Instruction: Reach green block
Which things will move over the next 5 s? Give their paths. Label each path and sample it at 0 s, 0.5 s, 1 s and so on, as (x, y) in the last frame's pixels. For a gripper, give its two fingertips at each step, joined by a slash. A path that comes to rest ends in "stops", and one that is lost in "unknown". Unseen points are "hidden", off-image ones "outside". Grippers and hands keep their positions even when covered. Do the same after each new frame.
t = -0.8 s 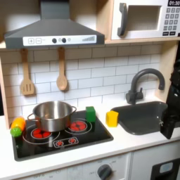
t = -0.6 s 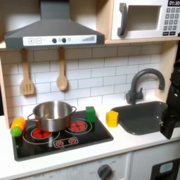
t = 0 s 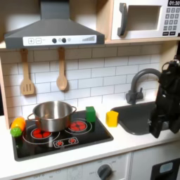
gripper: (154, 137)/(170, 132) (139, 127)/(154, 123) (123, 119)/(138, 115) (110, 112)/(124, 109) (101, 109)/(115, 107) (95, 106)/(109, 104) (90, 104)/(104, 102) (87, 104)/(100, 101) (84, 105)/(97, 102) (83, 107)/(96, 105) (83, 109)/(95, 107)

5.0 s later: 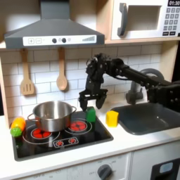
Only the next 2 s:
gripper: (83, 109)/(95, 107) (82, 112)/(95, 109) (82, 116)/(94, 114) (84, 118)/(96, 116) (84, 119)/(96, 116)

